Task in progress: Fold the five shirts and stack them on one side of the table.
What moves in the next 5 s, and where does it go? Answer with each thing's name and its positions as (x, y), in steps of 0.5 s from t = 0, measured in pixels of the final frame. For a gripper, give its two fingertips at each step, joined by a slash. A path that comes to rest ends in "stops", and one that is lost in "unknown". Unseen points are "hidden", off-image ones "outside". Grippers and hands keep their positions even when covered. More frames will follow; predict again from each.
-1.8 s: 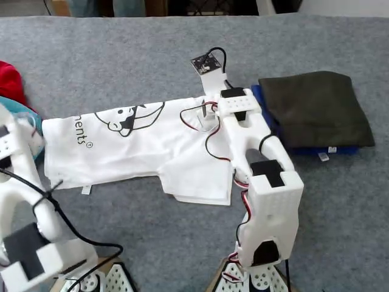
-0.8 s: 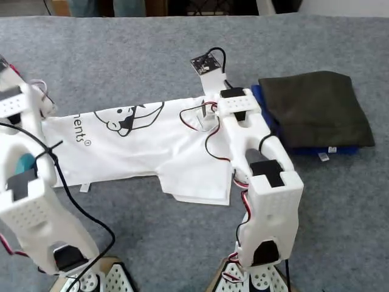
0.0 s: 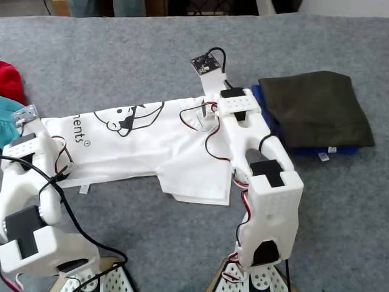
white printed shirt: (145, 145) (145, 145) (146, 145) (147, 145) (147, 145) (147, 145) (147, 145) (145, 144) (142, 142) (140, 139) (140, 138)
right gripper: (207, 126)/(212, 125) (212, 121)/(219, 119) (221, 119)/(228, 117) (229, 126)/(236, 122) (222, 166)/(232, 155) (212, 213)/(223, 195) (208, 208)/(216, 198) (203, 189)/(210, 185) (199, 154)/(206, 151) (192, 131)/(202, 127) (200, 116)/(214, 112)

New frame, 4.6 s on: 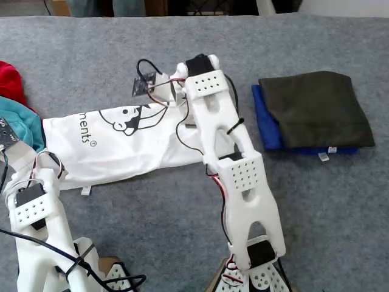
white printed shirt: (140, 138) (140, 138) (140, 138) (140, 138) (140, 138) (140, 138) (158, 135) (172, 134) (182, 131) stops
left gripper: (66, 172)/(59, 175) (63, 170)/(57, 173) (67, 154)/(46, 156) (69, 152)/(40, 150) (70, 169)/(41, 162) (63, 167)/(57, 164) (102, 141)/(96, 140) (152, 134)/(146, 131) (201, 135)/(195, 131) (158, 121)/(149, 119) (115, 106)/(104, 107)
right gripper: (190, 127)/(201, 123) (202, 114)/(217, 109) (211, 132)/(232, 125) (213, 146)/(238, 135) (207, 152)/(230, 138) (208, 148)/(231, 135) (232, 134)/(255, 123) (257, 111)/(280, 101) (314, 101)/(337, 98) (278, 105)/(302, 100) (242, 108)/(266, 102)

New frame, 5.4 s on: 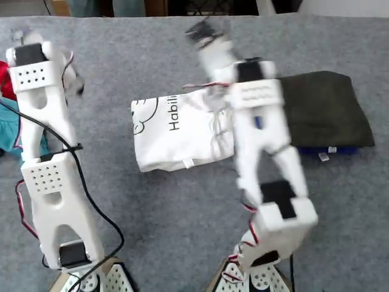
white printed shirt: (184, 130) (185, 127) (187, 125) (187, 124) (195, 125) (194, 126) (193, 127) stops
left gripper: (81, 95)/(67, 97) (84, 110)/(72, 112) (88, 125)/(78, 127) (89, 131)/(80, 133) (89, 131)/(80, 133) (113, 106)/(101, 107) (154, 120)/(145, 120) (167, 109)/(157, 109) (160, 105)/(150, 105) (172, 143)/(163, 140) (182, 159)/(175, 156)
right gripper: (214, 111)/(237, 103) (218, 105)/(236, 99) (222, 98)/(235, 94) (215, 119)/(234, 113) (231, 142)/(247, 134) (242, 133)/(261, 125) (240, 140)/(260, 133) (244, 141)/(264, 134) (243, 116)/(264, 110) (232, 109)/(250, 104) (230, 100)/(247, 97)

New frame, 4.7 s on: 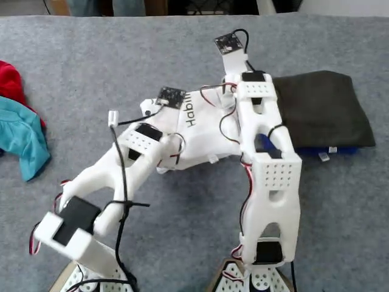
white printed shirt: (192, 128) (191, 130) (191, 130) (191, 130) (192, 129) (192, 128) (193, 126) (239, 99) (301, 96) (315, 108) (317, 110)
left gripper: (179, 161)/(171, 158) (184, 158)/(177, 155) (129, 102)/(119, 102) (114, 122)/(106, 126) (115, 120)/(107, 124) (115, 120)/(107, 125) (115, 120)/(107, 125) (115, 120)/(107, 125) (115, 120)/(107, 125) (115, 120)/(107, 125) (78, 110)/(65, 115)
right gripper: (227, 108)/(244, 105) (232, 94)/(249, 91) (243, 78)/(264, 75) (240, 99)/(262, 99) (223, 134)/(245, 133) (210, 141)/(233, 140) (216, 139)/(229, 139) (264, 92)/(274, 94) (331, 100)/(339, 102) (344, 110)/(353, 113) (343, 109)/(363, 115)

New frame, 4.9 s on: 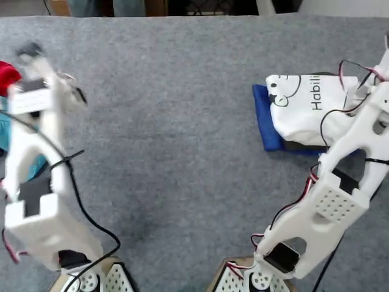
teal shirt: (21, 134) (21, 134) (31, 135) (75, 159) (101, 174) (105, 176) (119, 170) (173, 145) (174, 141) (174, 141) (176, 146)
left gripper: (86, 104)/(73, 108) (47, 133)/(31, 142) (77, 130)/(68, 133) (160, 154)/(152, 156) (100, 151)/(87, 160) (22, 170)/(9, 180) (13, 200)/(0, 209) (15, 196)/(3, 212) (37, 176)/(21, 195) (49, 174)/(27, 197) (52, 184)/(27, 210)
right gripper: (349, 113)/(368, 119) (320, 96)/(344, 102) (325, 82)/(351, 90) (322, 79)/(348, 85) (236, 101)/(261, 97) (154, 141)/(174, 127) (148, 151)/(156, 144) (203, 131)/(211, 126) (163, 116)/(178, 104) (139, 116)/(154, 102) (125, 127)/(138, 112)

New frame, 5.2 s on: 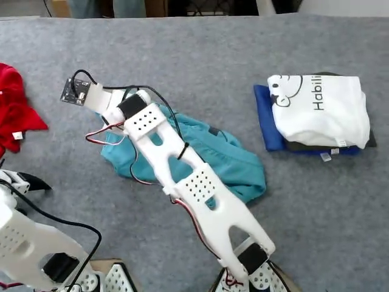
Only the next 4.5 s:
teal shirt: (177, 148) (177, 148) (177, 148) (177, 148) (177, 148) (177, 147) (168, 135) (125, 135) (102, 163) (147, 170)
left gripper: (52, 189)/(27, 214) (52, 189)/(27, 214) (52, 189)/(27, 214) (52, 189)/(27, 214) (52, 189)/(27, 214) (52, 189)/(27, 214) (52, 189)/(27, 214) (40, 198)/(17, 223) (28, 200)/(6, 223) (36, 178)/(12, 202)
right gripper: (120, 131)/(132, 117) (124, 128)/(135, 116) (126, 128)/(137, 116) (122, 127)/(133, 116) (123, 128)/(131, 121) (119, 112)/(126, 105) (97, 68)/(105, 62) (55, 26)/(63, 19) (95, 53)/(102, 46) (211, 83)/(219, 80)

